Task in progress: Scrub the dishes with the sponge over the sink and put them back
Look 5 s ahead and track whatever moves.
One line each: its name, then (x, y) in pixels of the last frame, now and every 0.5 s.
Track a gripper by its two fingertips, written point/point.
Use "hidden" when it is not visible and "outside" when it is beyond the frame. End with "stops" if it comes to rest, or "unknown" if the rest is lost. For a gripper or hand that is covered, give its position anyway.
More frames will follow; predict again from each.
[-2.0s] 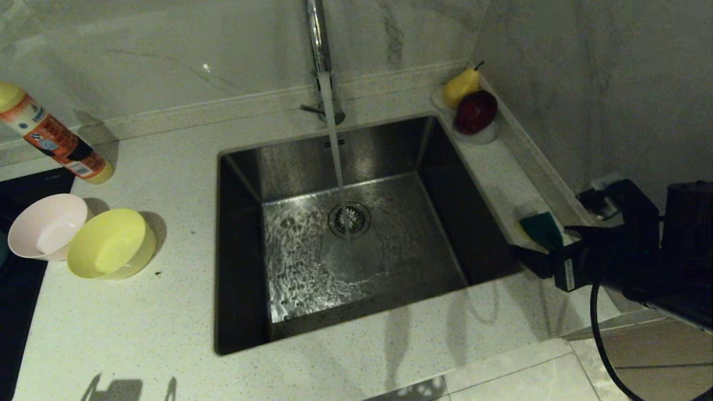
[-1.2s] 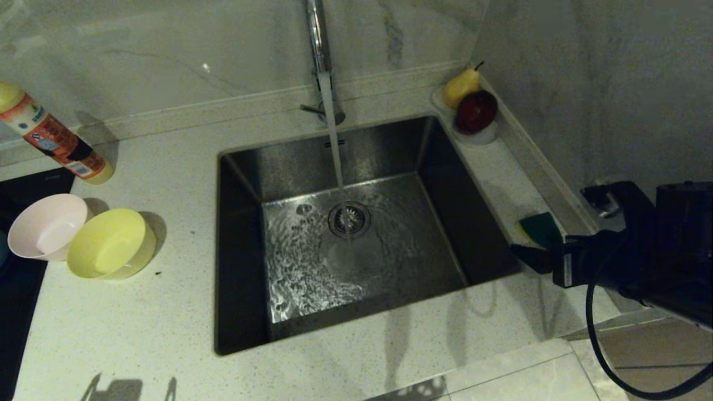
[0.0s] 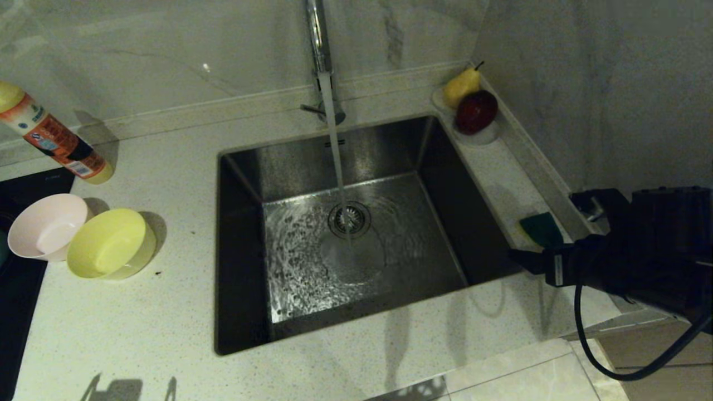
robot's right gripper: (510, 256)/(562, 250) (506, 249)/(557, 243) (505, 255)/(556, 248) (504, 265)/(555, 257) (499, 265)/(549, 259) (496, 262)/(546, 256) (503, 249)/(556, 239) (512, 250)/(567, 236) (525, 218)/(564, 208) (595, 222)/(596, 222) (705, 312)/(706, 311)

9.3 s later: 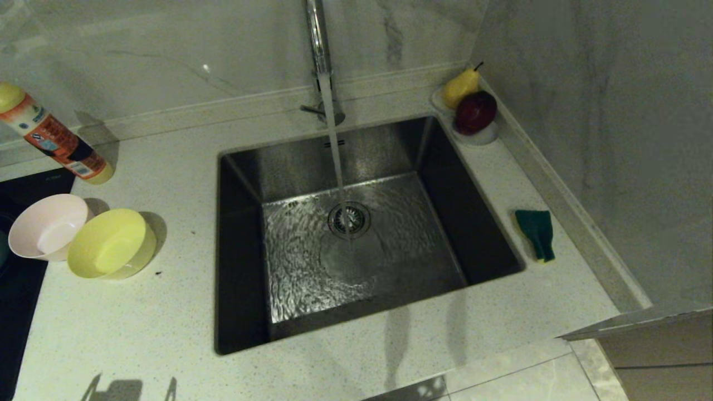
robot's left gripper: outside outside outside outside outside outside (63, 172)/(95, 123) (142, 169)/(175, 129) (209, 159)/(214, 153) (271, 191)/(272, 190) (286, 185)/(287, 184)

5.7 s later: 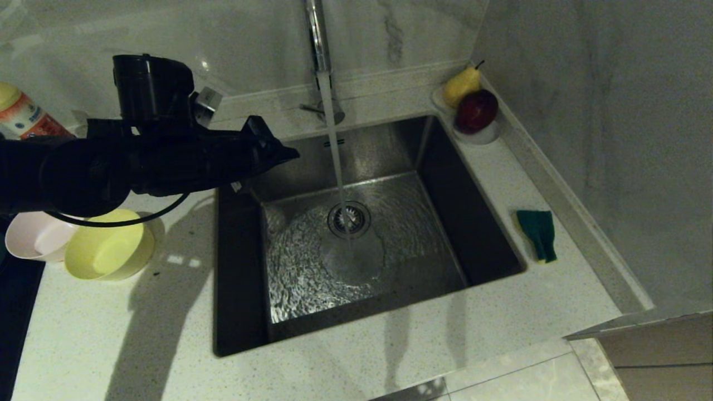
robot's left gripper: (293, 154)/(293, 154) (295, 137)/(295, 137) (297, 128)/(297, 127) (297, 119)/(297, 119) (301, 111)/(301, 111) (301, 104)/(302, 103) (302, 100)/(302, 100) (297, 97)/(297, 96) (284, 103)/(284, 102) (242, 79)/(243, 78) (87, 111)/(88, 110)

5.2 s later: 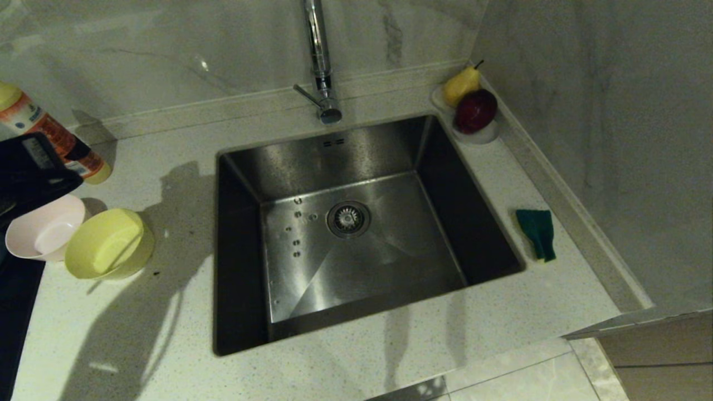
pink bowl: (49, 227) (49, 227) (49, 227) (49, 227) (49, 227) (49, 227) (49, 227) (49, 227) (46, 229) (37, 238) (27, 229)
robot's left gripper: (33, 161)/(34, 161) outside outside outside outside outside/(21, 222) outside/(40, 233) outside/(47, 240) outside/(43, 247) (5, 277)/(18, 265) outside

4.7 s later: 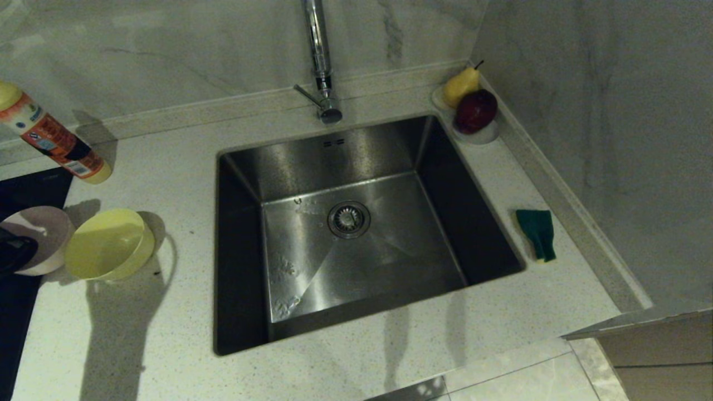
pink bowl: (33, 241) (20, 216) (10, 182) (49, 214) (83, 242) (87, 245) (84, 237) (82, 234) (85, 235) (88, 237) (97, 242)
robot's left gripper: (7, 270)/(9, 268) outside outside (26, 247)/(28, 246) (58, 269)/(59, 268) (62, 274)/(64, 273) (60, 262)/(62, 261) (59, 262)/(61, 261) (61, 259)/(62, 258) (62, 262)/(64, 260) (51, 271)/(74, 248)

